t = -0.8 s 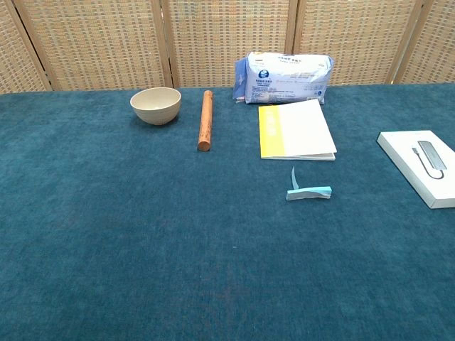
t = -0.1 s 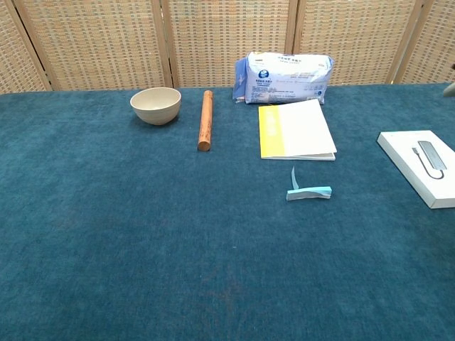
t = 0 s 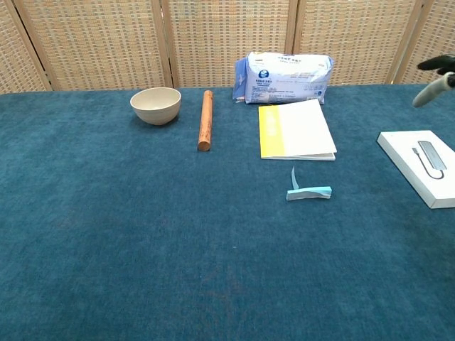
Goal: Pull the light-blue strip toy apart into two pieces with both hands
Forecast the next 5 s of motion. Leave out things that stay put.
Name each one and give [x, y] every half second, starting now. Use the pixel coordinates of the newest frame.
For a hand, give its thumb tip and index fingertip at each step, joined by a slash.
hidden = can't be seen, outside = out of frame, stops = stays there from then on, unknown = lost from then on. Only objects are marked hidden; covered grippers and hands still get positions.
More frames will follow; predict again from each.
light-blue paper strip pad: [309, 193] [309, 193] [309, 193] [309, 193] [309, 193] [309, 194] [308, 191] [284, 174] [244, 159] [226, 154] [221, 151]
thin light-blue paper strip: [294, 180] [294, 180] [294, 180] [294, 180] [294, 180] [296, 180] [291, 181] [263, 166] [222, 153] [205, 146] [200, 143]
left robot hand: outside outside outside outside outside outside outside outside [76, 105]/[111, 7] [144, 134]/[169, 81] [187, 134]/[198, 116]
right robot hand: [454, 139]/[414, 105] [365, 169]/[341, 142] [325, 190]/[311, 170] [325, 198]/[314, 182] [327, 199]/[318, 185] [325, 197]/[320, 188] [322, 189]/[319, 183] [299, 169]/[295, 164] [259, 152]/[255, 147] [242, 148]/[238, 142] [237, 144]/[234, 139]

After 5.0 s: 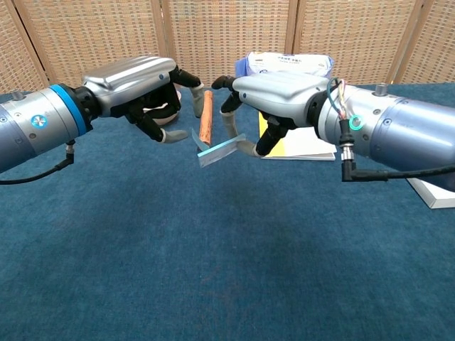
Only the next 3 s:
light-blue paper strip pad: [221, 151] [226, 150] [229, 146] [246, 145] [263, 151] [271, 172] [268, 188]
thin light-blue paper strip: [200, 143] [205, 144] [208, 139] [179, 143] [134, 143] [98, 158] [103, 184]
left robot hand: [187, 134]/[198, 116] [194, 136]/[199, 126] [200, 134]/[201, 131] [166, 138]/[167, 135] [119, 138]/[120, 134] [68, 139]/[79, 112] [51, 148]/[79, 86]
right robot hand: [237, 144]/[234, 139] [242, 143]/[237, 138] [245, 140]/[241, 134] [262, 139]/[258, 134] [278, 145]/[274, 140] [300, 156]/[284, 125] [318, 158]/[286, 89]

